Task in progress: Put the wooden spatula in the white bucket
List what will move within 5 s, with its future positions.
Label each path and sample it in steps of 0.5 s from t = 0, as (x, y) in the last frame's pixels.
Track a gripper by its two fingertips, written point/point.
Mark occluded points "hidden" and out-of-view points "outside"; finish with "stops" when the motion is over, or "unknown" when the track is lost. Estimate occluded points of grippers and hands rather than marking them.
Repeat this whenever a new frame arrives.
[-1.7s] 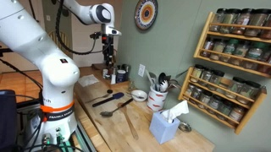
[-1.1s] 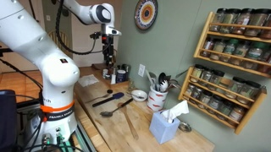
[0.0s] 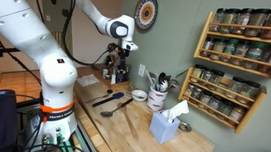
gripper: (122, 74)/(121, 69) (125, 84)/(129, 79) (126, 94)/(134, 89) (126, 101)/(136, 98) (127, 101)/(137, 98) (133, 105)/(141, 101) (134, 109)/(142, 105) (137, 112)/(145, 107) (140, 114)/(145, 111) (143, 113)/(145, 112) (142, 113)/(144, 111)

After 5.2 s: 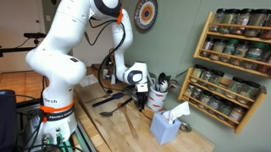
wooden spatula: (146, 114) (149, 108) (151, 101) (155, 93) (158, 82) (156, 69) (157, 62) (156, 63) (159, 64) (162, 64) (162, 68)
gripper: (141, 111)/(143, 110) (147, 107)/(149, 105) (149, 102)/(151, 100) (153, 95)/(155, 93) (157, 87)/(159, 85) (155, 72)/(157, 70) (156, 64)/(158, 63) (156, 65)/(157, 64) (160, 64)/(160, 63) (163, 65)/(163, 63) (164, 68)/(164, 67)

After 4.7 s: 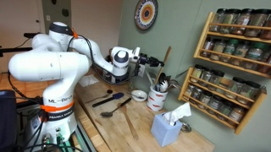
wooden spatula: (163, 65) (162, 70) (160, 76) (159, 81) (159, 83) (158, 86) (158, 91) stops
gripper: (164, 66)/(163, 65) (164, 70)/(163, 69) (162, 76)/(161, 74) (160, 81)/(159, 80) (159, 83)/(158, 82) (161, 80)/(159, 77) (161, 70)/(159, 68) (160, 65)/(155, 61) (161, 61)/(156, 58) (154, 69)/(149, 64) (138, 79)/(133, 74)

